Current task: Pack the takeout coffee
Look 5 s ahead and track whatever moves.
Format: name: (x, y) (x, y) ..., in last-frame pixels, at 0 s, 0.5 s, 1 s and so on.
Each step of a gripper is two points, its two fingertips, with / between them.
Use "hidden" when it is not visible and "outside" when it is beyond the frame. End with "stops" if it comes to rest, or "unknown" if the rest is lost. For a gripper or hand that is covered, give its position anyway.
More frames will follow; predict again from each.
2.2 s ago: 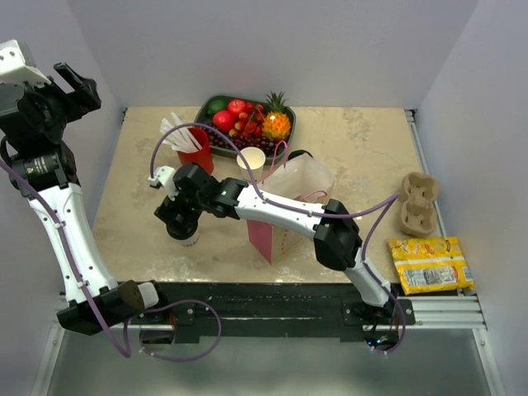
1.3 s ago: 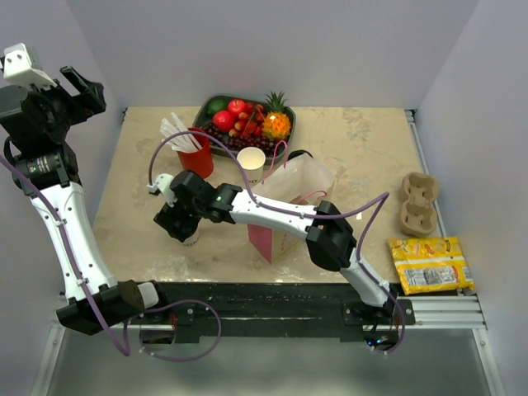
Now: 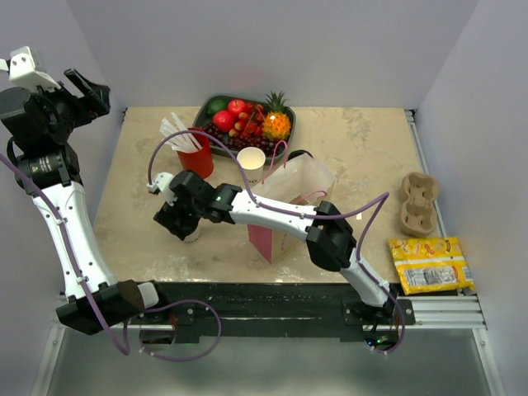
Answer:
robot's left gripper: (77, 96)/(106, 87) (120, 143)/(143, 138) (133, 162)/(155, 161) (132, 172)/(154, 169) (136, 180)/(156, 177) (141, 194)/(160, 190) (149, 203)/(165, 199) (164, 213)/(176, 211) (171, 213)/(182, 212) (161, 204)/(175, 202) (164, 203)/(178, 203)
robot's right gripper: (172, 231)/(188, 206) (170, 224)/(185, 201) (170, 225)/(184, 202) (169, 229)/(184, 206) (172, 231)/(187, 207) (171, 233)/(185, 209) (170, 237)/(183, 213) (170, 237)/(183, 213) (170, 234)/(184, 210) (162, 221)/(176, 199) (187, 199)/(203, 187)

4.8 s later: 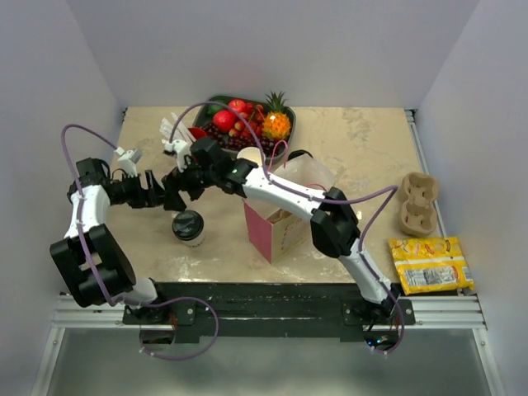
pink and cream paper bag: (289, 208) (286, 209) (287, 209) (292, 207) (300, 202) (310, 196) (310, 196) (315, 193) stops
robot's left gripper: (158, 199)/(173, 198) (170, 210)/(179, 211) (175, 214)/(182, 217) (173, 208)/(182, 214) (172, 210)/(182, 217) (174, 215)/(183, 222) (176, 220)/(183, 226) (177, 222)/(184, 226) (173, 207)/(181, 211) (176, 212)/(184, 210) (175, 214)/(185, 208)
robot's right gripper: (166, 207)/(182, 188) (189, 206)/(206, 197) (188, 202)/(202, 190) (197, 230)/(197, 223) (246, 234)/(246, 233) (222, 225)/(229, 202) (194, 224)/(205, 211) (194, 219)/(204, 213) stops

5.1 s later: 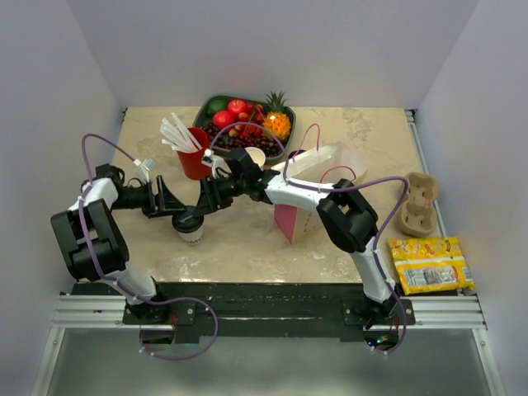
white paper coffee cup: (189, 226) (190, 228) (192, 227) (192, 228) (194, 227) (194, 227) (194, 227) (193, 227) (192, 227) (190, 216) (188, 205)
black cup lid: (187, 219) (189, 223) (190, 222) (190, 223) (191, 222) (191, 222) (191, 222) (190, 222) (189, 222) (188, 210) (186, 198)
robot's left gripper: (174, 212)/(185, 207) (159, 200)/(176, 204) (169, 218)/(180, 223) (177, 225)/(185, 225) (170, 205)/(180, 211) (152, 181)/(171, 192) (146, 179)/(168, 188) (146, 180)/(168, 188) (147, 182)/(169, 189) (147, 181)/(169, 188) (147, 179)/(169, 185)
robot's right gripper: (194, 216)/(203, 212) (196, 220)/(206, 212) (196, 221)/(206, 212) (198, 221)/(207, 214) (198, 221)/(207, 211) (203, 214)/(203, 186) (197, 232)/(190, 204) (194, 232)/(187, 205) (191, 232)/(186, 205) stops

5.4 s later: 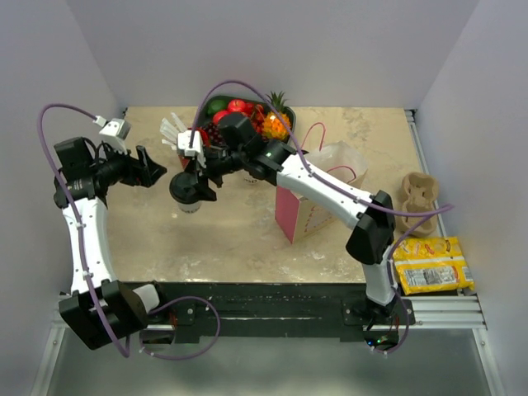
white paper coffee cup: (186, 196) (201, 202) (252, 132) (315, 86) (337, 101) (339, 124) (334, 149) (329, 174) stops
black cup lid: (185, 187) (199, 194) (257, 117) (325, 74) (346, 90) (346, 114) (341, 140) (335, 166) (335, 173) stops
pink and cream paper bag: (318, 192) (318, 192) (318, 192) (318, 192) (318, 192) (315, 195) (310, 198) (305, 201) (303, 195) (306, 201) (306, 196)
robot's left gripper: (144, 163)/(165, 169) (150, 164)/(170, 169) (187, 143)/(204, 155) (272, 137)/(282, 156) (293, 150)/(302, 161) (301, 161)/(301, 161) (298, 157)/(298, 157) (295, 175)/(295, 175) (296, 165)/(296, 165) (301, 175)/(301, 175) (298, 162)/(298, 162)
robot's right gripper: (187, 198)/(185, 172) (200, 201)/(200, 175) (254, 122)/(266, 102) (318, 78)/(342, 60) (341, 92)/(370, 74) (337, 122)/(363, 102) (335, 157)/(355, 129) (330, 179)/(343, 150) stops

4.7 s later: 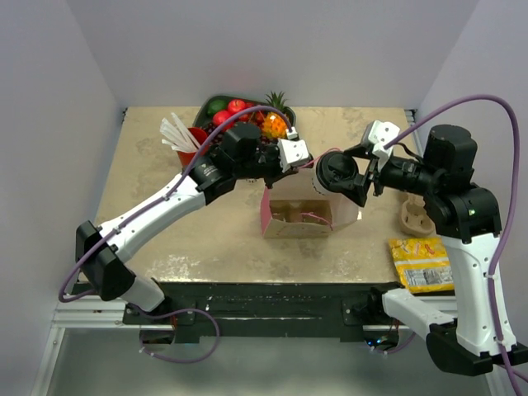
white paper coffee cup: (332, 176) (331, 177) (330, 184) (331, 192) (328, 195) (315, 195) (312, 207) (312, 213) (301, 219) (292, 225) (288, 227)
black cup lid: (337, 171) (337, 172) (334, 179) (335, 189) (331, 194) (318, 195) (314, 210) (315, 216) (302, 223) (293, 231) (289, 234)
pink and cream paper bag: (308, 204) (304, 192) (305, 198) (310, 207) (309, 202) (309, 196) (310, 204) (313, 212) (311, 215) (308, 221) (306, 225)
robot's left gripper: (298, 169)/(298, 169) (297, 166)/(297, 166) (298, 175)/(298, 175) (302, 176)/(302, 176) (301, 170)/(301, 170) (304, 167)/(304, 167) (304, 179)/(304, 179) (302, 179)/(302, 179) (300, 184)/(300, 184) (298, 183)/(298, 183) (299, 188)/(299, 188)
robot's right gripper: (332, 182)/(345, 151) (331, 183)/(345, 152) (329, 188)/(341, 158) (331, 202)/(340, 171) (329, 206)/(335, 174) (316, 206)/(321, 176) (313, 223)/(313, 193) (316, 230)/(316, 201) (302, 238)/(300, 209) (295, 245)/(292, 216) (289, 245)/(287, 217)

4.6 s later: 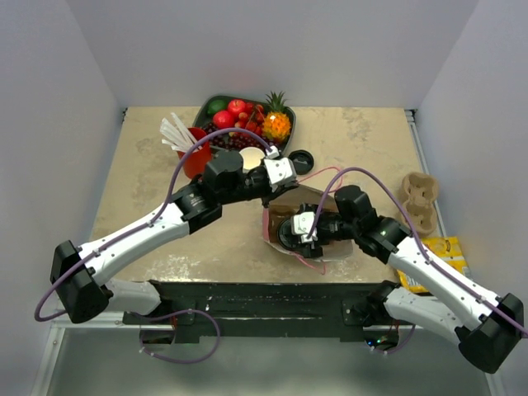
white paper coffee cup: (290, 227) (287, 227) (285, 226) (284, 222) (280, 215) (274, 209) (271, 205) (269, 203) (267, 200) (264, 200) (260, 202)
black cup lid: (291, 233) (287, 234) (285, 233) (284, 228) (279, 221) (273, 214) (270, 209) (268, 207) (266, 204) (263, 203) (259, 206)
pink and cream paper bag: (307, 223) (306, 225) (304, 226) (300, 223) (294, 213) (288, 205) (282, 202) (280, 200) (278, 200) (276, 200) (274, 205)
robot's left gripper: (298, 184)/(298, 184) (296, 192)/(296, 192) (295, 194)/(295, 194) (294, 190)/(294, 190) (289, 172)/(289, 172) (286, 162)/(290, 171) (282, 155)/(287, 162) (284, 155)/(286, 158) (284, 159)/(285, 161) (281, 155)/(282, 156) (283, 163)/(283, 164)
robot's right gripper: (293, 247)/(290, 219) (287, 245)/(285, 217) (281, 247)/(278, 220) (275, 242)/(271, 215) (270, 233)/(267, 207) (265, 228)/(261, 202) (259, 223)/(257, 197) (258, 220)/(257, 194) (257, 217)/(255, 192) (263, 217)/(259, 193) (264, 222)/(255, 199)

